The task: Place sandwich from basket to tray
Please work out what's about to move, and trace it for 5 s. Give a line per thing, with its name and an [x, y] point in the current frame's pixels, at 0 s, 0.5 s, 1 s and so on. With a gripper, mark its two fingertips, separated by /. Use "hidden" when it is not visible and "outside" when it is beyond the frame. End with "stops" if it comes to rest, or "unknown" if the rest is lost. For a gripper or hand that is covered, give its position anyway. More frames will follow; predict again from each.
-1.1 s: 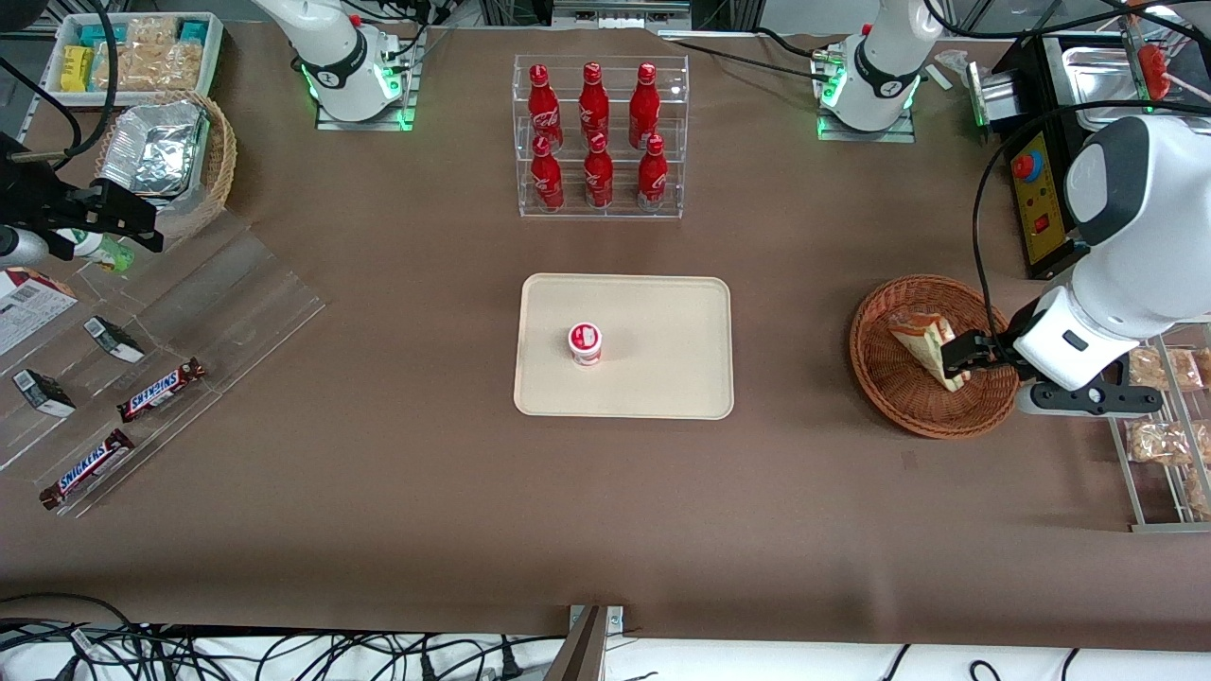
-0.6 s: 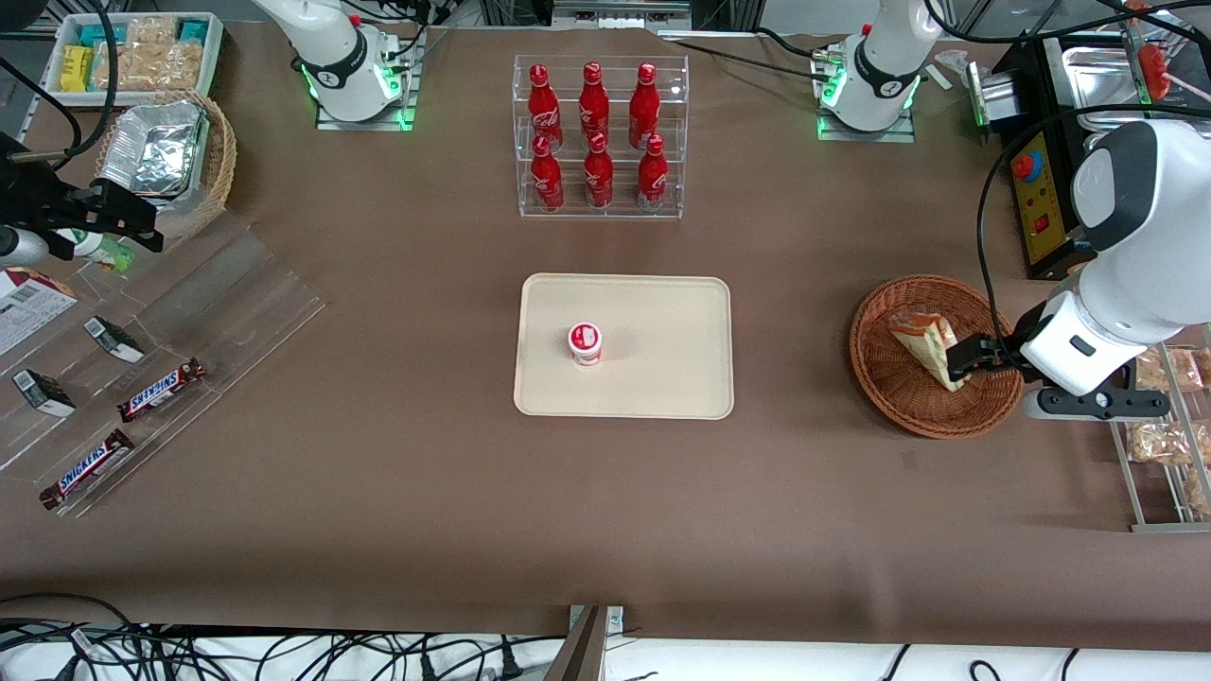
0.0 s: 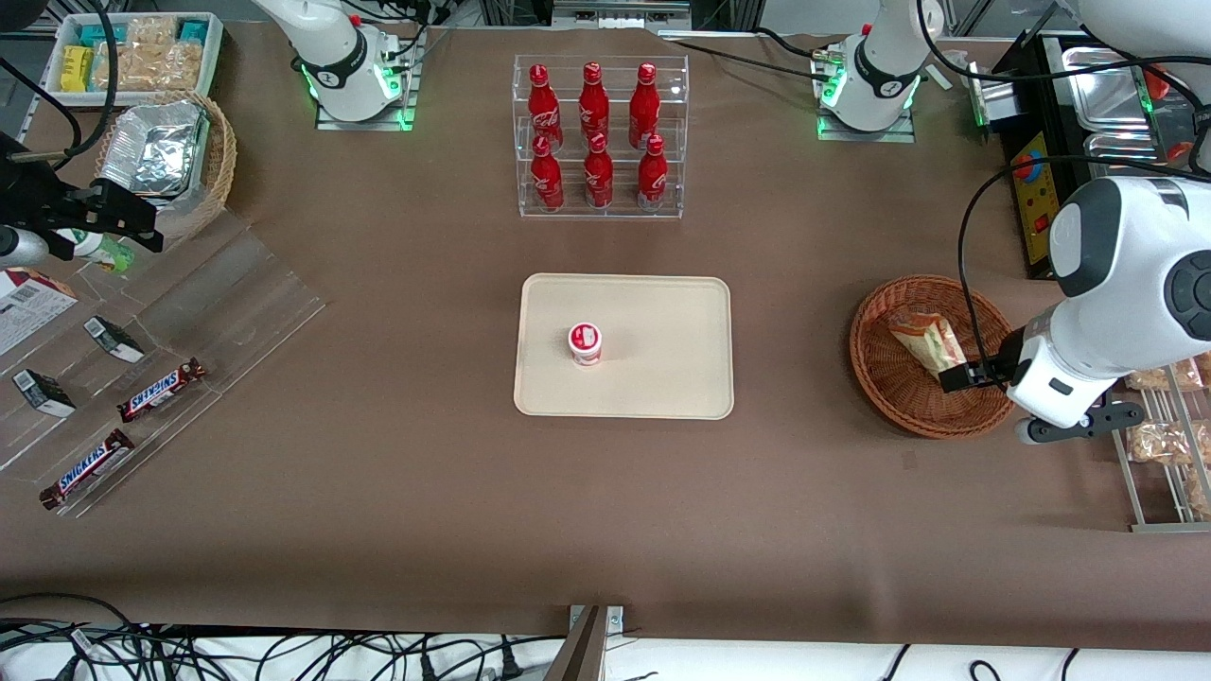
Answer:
gripper: [949, 386]/[1011, 373] [952, 388]/[1006, 361] [945, 388]/[991, 355] [937, 375]/[983, 343] [920, 364]/[966, 333] [919, 347]/[964, 316] [911, 349]/[953, 317] [913, 346]/[944, 320] [916, 343]/[938, 324] stops

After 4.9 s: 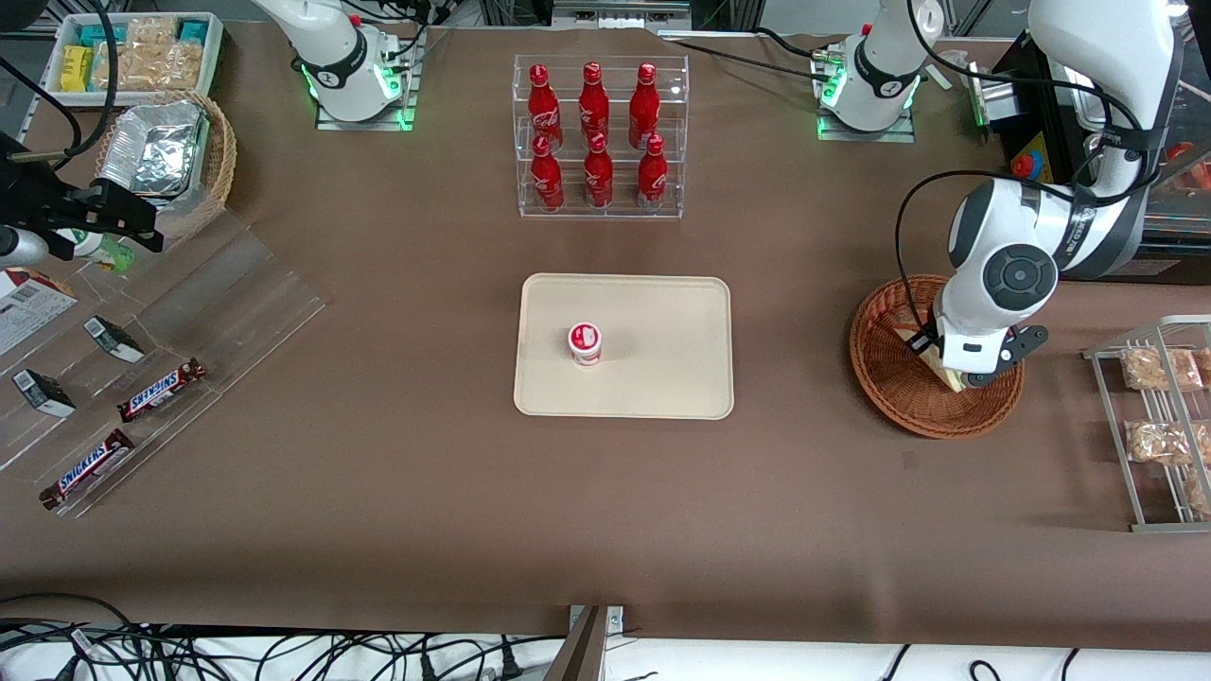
wrapped triangular sandwich: [931, 348] [921, 354] [824, 350] [743, 343] [704, 343] [686, 347] stops
gripper: [922, 339]/[942, 325] [911, 335]/[934, 322] [817, 317]/[843, 309] [717, 310]/[743, 308] [679, 312]/[704, 311] [674, 322]/[698, 322] [672, 325]/[696, 325] [671, 326]/[697, 325] [659, 327]/[709, 325] [667, 342]/[722, 336] [726, 377]/[785, 362]

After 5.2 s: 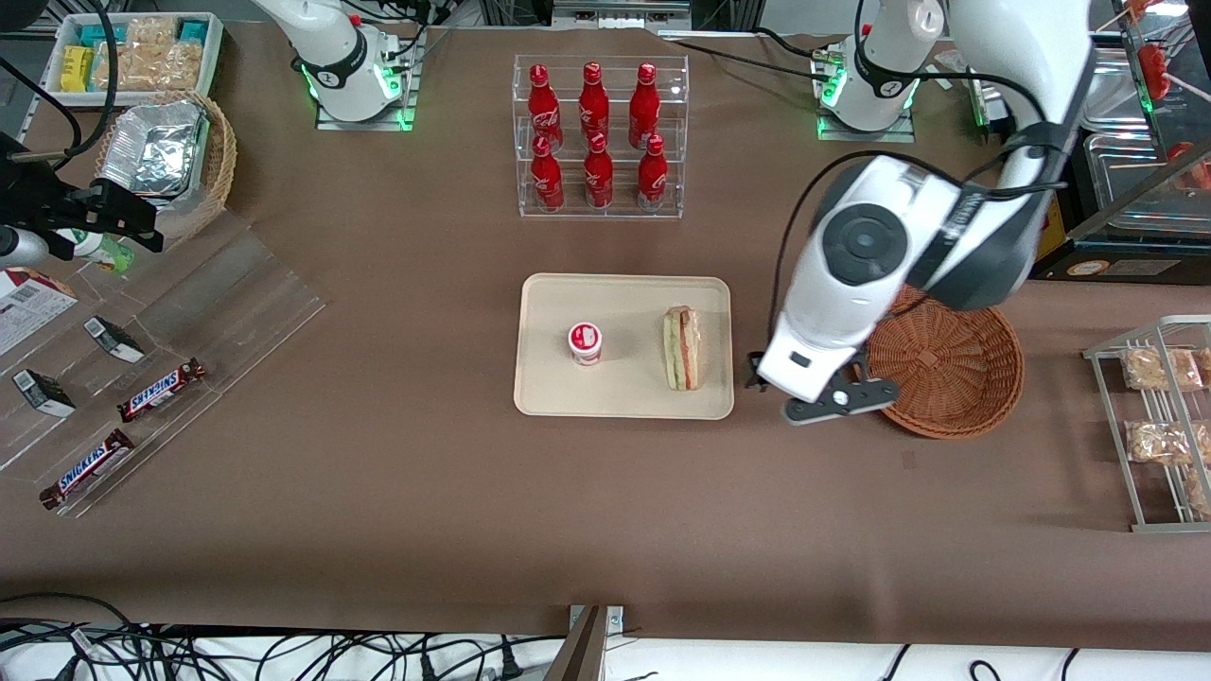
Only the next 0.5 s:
gripper: [759, 385]/[821, 372] [854, 404]/[919, 396]

